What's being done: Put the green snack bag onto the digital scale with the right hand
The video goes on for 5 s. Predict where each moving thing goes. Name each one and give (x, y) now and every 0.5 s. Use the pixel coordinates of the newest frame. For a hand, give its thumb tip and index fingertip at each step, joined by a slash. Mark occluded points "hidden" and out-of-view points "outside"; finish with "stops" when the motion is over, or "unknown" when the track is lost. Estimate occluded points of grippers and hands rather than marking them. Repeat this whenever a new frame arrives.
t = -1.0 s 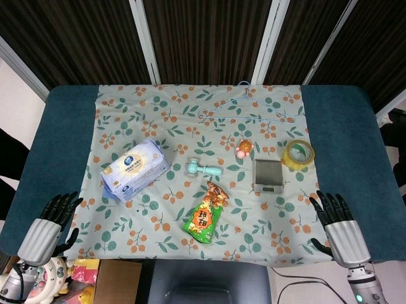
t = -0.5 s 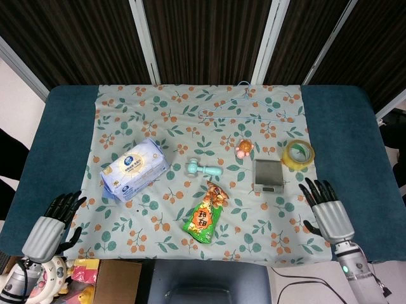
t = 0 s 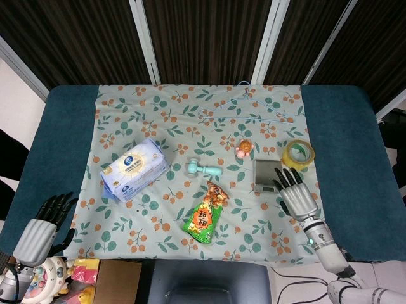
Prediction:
green snack bag: (206, 213) (206, 213) (206, 213) (206, 213) (206, 213) (206, 213) (206, 213) (206, 213) (217, 207) (249, 182) (271, 165)
left robot hand: (73, 229)/(77, 199) (72, 231)/(77, 200) (71, 231)/(77, 200) (71, 231)/(77, 200) (70, 231)/(75, 200) (69, 230)/(73, 199) (66, 230)/(70, 199) (59, 230)/(62, 198) (58, 231)/(60, 199) (61, 230)/(63, 199) (66, 230)/(70, 198)
right robot hand: (281, 201)/(273, 180) (269, 206)/(260, 186) (267, 206)/(259, 187) (266, 206)/(258, 187) (265, 207)/(256, 187) (260, 209)/(248, 184) (234, 219)/(213, 190) (211, 215)/(196, 195) (216, 204)/(202, 181) (247, 175)/(240, 156) (267, 154)/(268, 139)

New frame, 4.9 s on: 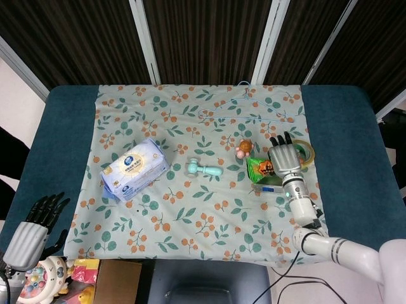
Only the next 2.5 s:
green snack bag: (273, 165) (263, 165) (271, 168) stops
right robot hand: (269, 153)/(271, 138) (259, 158)/(256, 143) (271, 156)/(273, 144) (283, 175)/(280, 145) (305, 204)/(305, 163) (327, 230)/(337, 187)

